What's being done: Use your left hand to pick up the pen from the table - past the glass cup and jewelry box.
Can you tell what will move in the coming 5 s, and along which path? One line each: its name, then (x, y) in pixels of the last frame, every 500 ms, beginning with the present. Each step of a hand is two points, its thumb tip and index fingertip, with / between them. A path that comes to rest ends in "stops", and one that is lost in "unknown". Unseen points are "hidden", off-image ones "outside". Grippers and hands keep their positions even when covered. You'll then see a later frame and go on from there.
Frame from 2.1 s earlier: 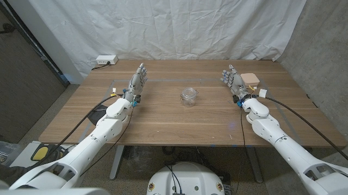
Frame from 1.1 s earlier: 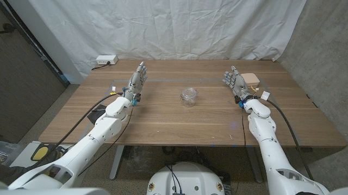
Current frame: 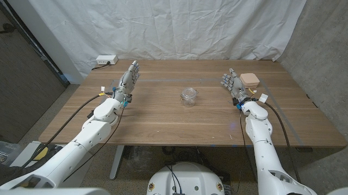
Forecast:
left hand: (135, 61)/(138, 64) (133, 61)/(135, 64) (133, 61)/(134, 64) (131, 62)/(131, 63) (129, 64)/(128, 62) (127, 65)/(125, 62) (124, 66)/(122, 63) (124, 68)/(120, 64) (123, 71)/(119, 65) (122, 75)/(116, 66) (121, 78)/(114, 68)

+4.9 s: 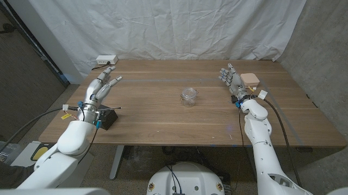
left hand: (121, 77)/(115, 67) (120, 81)/(112, 69) (117, 84)/(109, 71) (113, 88)/(106, 73) (112, 90)/(104, 75) (110, 92)/(104, 77) (108, 95)/(103, 80) (106, 99)/(102, 84) (105, 102)/(103, 88) (105, 104)/(103, 90) (106, 106)/(106, 93)

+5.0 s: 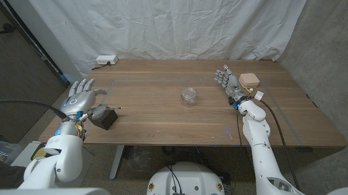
left hand: (106, 106)/(106, 93) (108, 106)/(109, 95) (109, 107)/(111, 96) (110, 108)/(112, 97) (110, 109)/(112, 98) (111, 110)/(112, 99) (111, 111)/(113, 101) (112, 111)/(113, 101) (113, 111)/(114, 101) stops

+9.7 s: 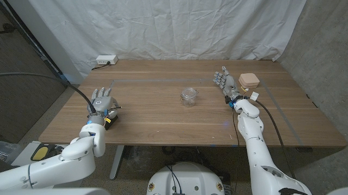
thin pen: (107, 109) (107, 109) (107, 109) (107, 108) (107, 107) (106, 105) (106, 103) (105, 100) (104, 97) (103, 93) (102, 88)
left hand: (116, 111)/(117, 107) (116, 111)/(118, 108) (116, 111)/(118, 109) (116, 110)/(118, 108) (116, 109)/(118, 107) (115, 108)/(118, 106) (115, 106)/(117, 104) (114, 103)/(117, 101) (114, 101)/(116, 99) (113, 97)/(115, 95) (112, 92)/(114, 91)

